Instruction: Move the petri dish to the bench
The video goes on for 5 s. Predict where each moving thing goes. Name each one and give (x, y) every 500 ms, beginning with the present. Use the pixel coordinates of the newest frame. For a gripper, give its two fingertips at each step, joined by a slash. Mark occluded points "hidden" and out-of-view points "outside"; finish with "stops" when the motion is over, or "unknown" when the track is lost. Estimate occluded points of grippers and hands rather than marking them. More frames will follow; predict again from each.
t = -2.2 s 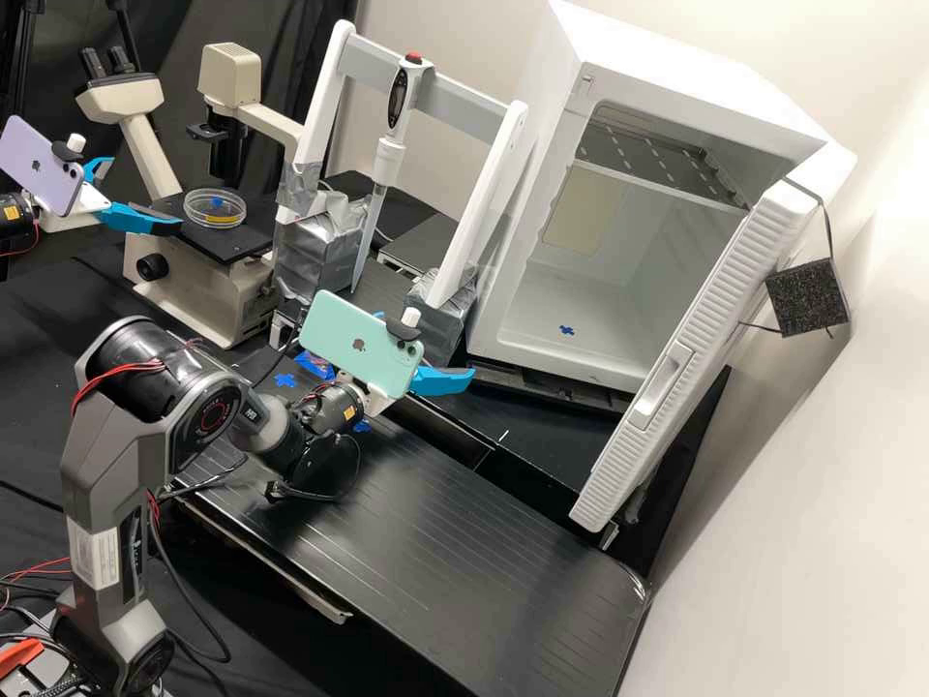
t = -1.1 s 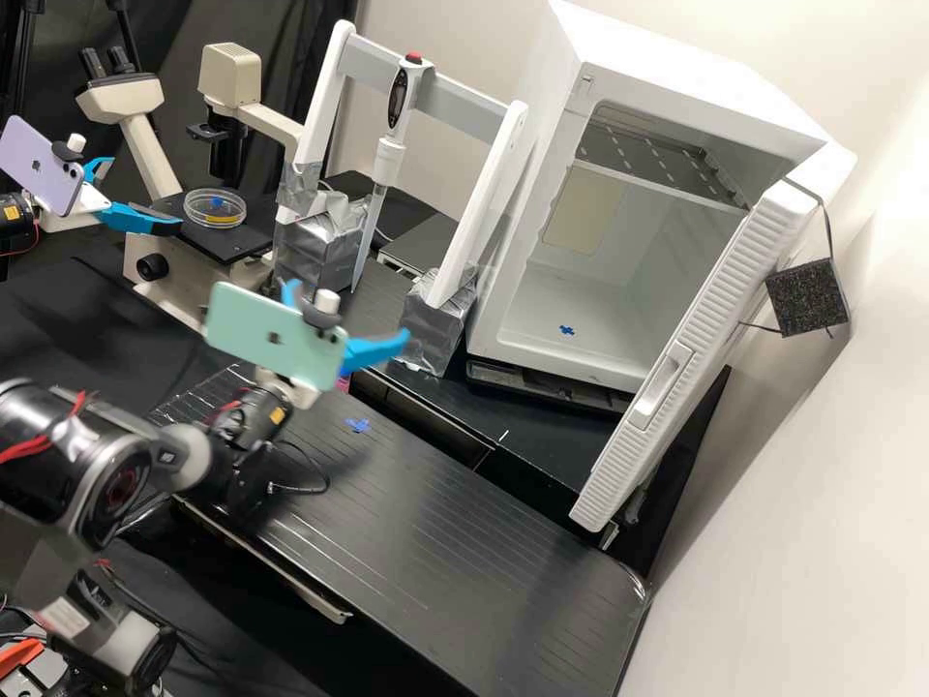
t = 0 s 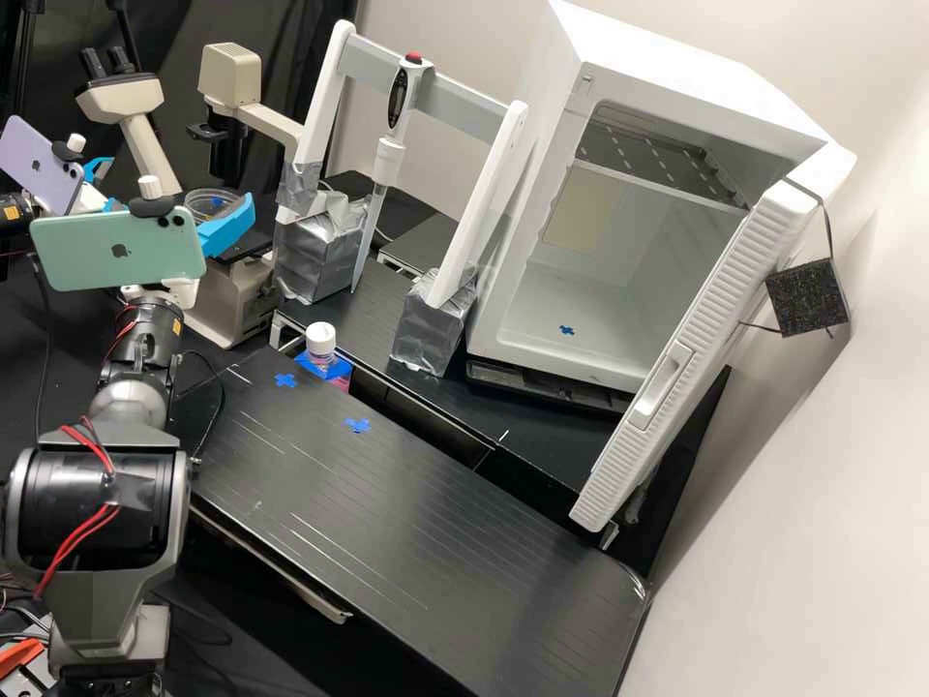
robot's right gripper: (246, 201)/(131, 202) (196, 153)/(80, 160) (205, 162)/(100, 167) (253, 194)/(146, 174) (242, 178)/(131, 161) (268, 191)/(167, 175) (255, 184)/(155, 173) (256, 195)/(161, 178) (260, 184)/(169, 165) (267, 191)/(179, 176) (268, 207)/(181, 191)

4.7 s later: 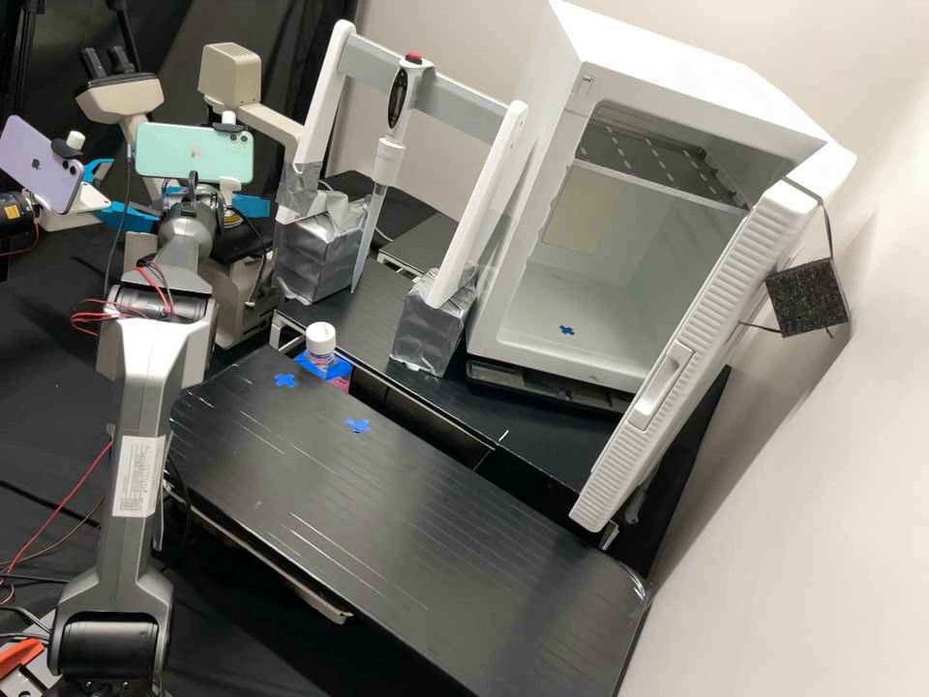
clear petri dish: (215, 208) (215, 208) (215, 208) (215, 208) (215, 208) (215, 208) (215, 209) (216, 212) (215, 218) (215, 232) (216, 241)
robot's right gripper: (268, 200)/(180, 186) (271, 211)/(185, 192) (277, 217)/(191, 200) (258, 216)/(205, 206) (255, 215)/(201, 204) (255, 215)/(201, 205) (254, 216)/(200, 205) (258, 218)/(204, 207) (251, 209)/(195, 195) (254, 213)/(196, 200) (256, 205)/(197, 193)

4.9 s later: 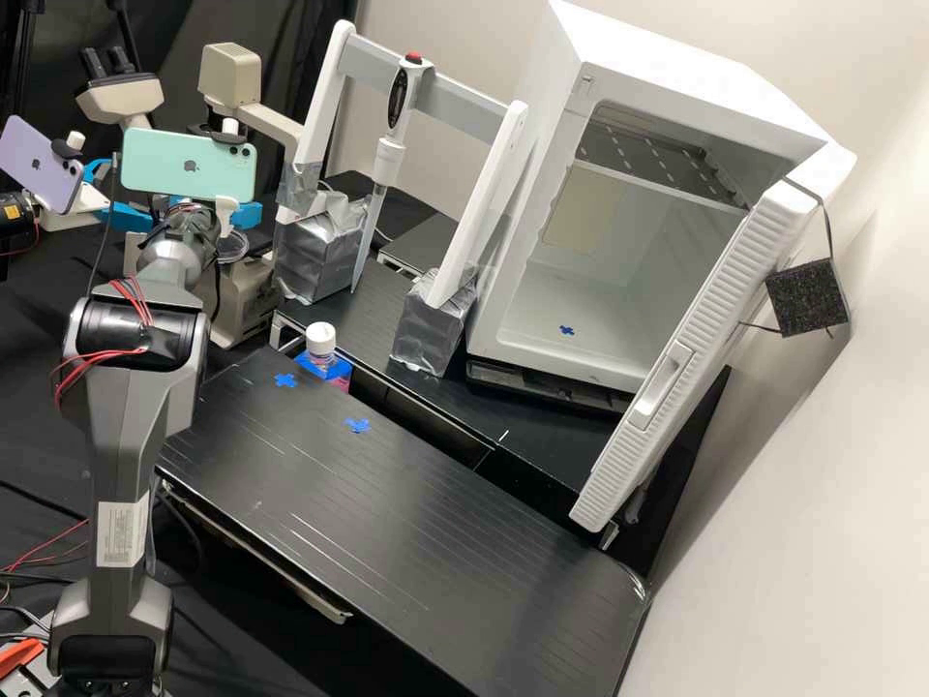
clear petri dish: (216, 241) (216, 241) (216, 241) (216, 241) (216, 241) (216, 241) (216, 241) (216, 240) (216, 238) (212, 237) (199, 234)
robot's right gripper: (256, 203)/(196, 191) (255, 212)/(196, 200) (248, 228)/(189, 215) (270, 243)/(178, 221) (270, 245)/(178, 224) (256, 234)/(200, 221) (256, 234)/(199, 223) (252, 233)/(195, 224) (253, 236)/(196, 225) (251, 234)/(192, 223) (236, 232)/(174, 223)

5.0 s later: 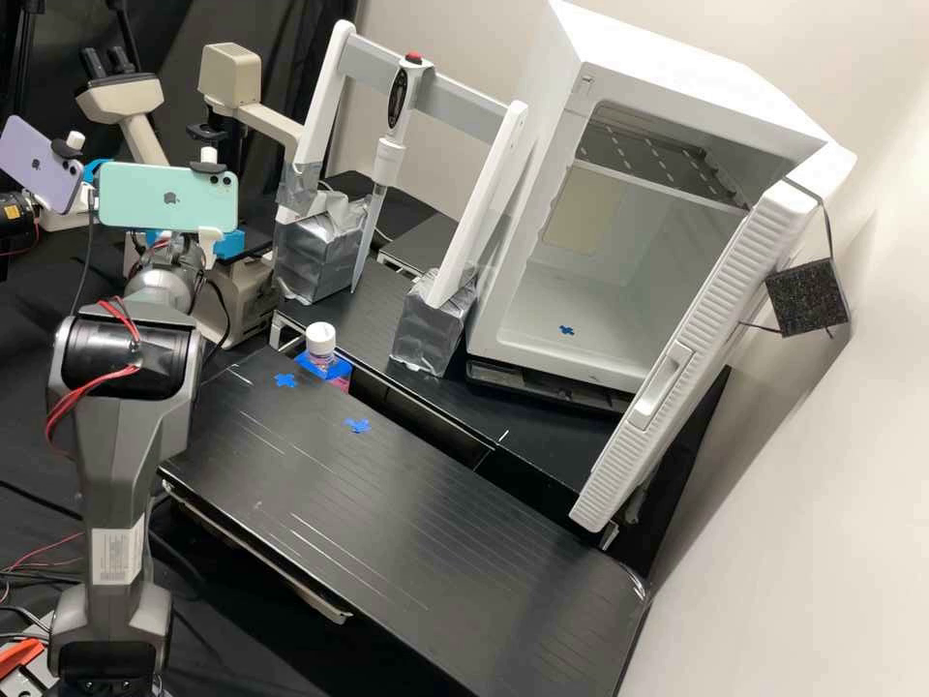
clear petri dish: (199, 234) hidden hidden hidden (322, 376) (353, 392) (357, 399) (362, 407) (364, 411) (361, 414) (361, 425)
robot's right gripper: (236, 232)/(174, 223) (226, 269)/(158, 265) (278, 339)/(213, 325) (315, 375)/(252, 356) (359, 387)/(298, 366) (387, 404)/(327, 385) (384, 413)/(324, 394) (393, 420)/(333, 399) (415, 433)/(319, 398) (410, 426)/(313, 393) (423, 379)/(324, 345)

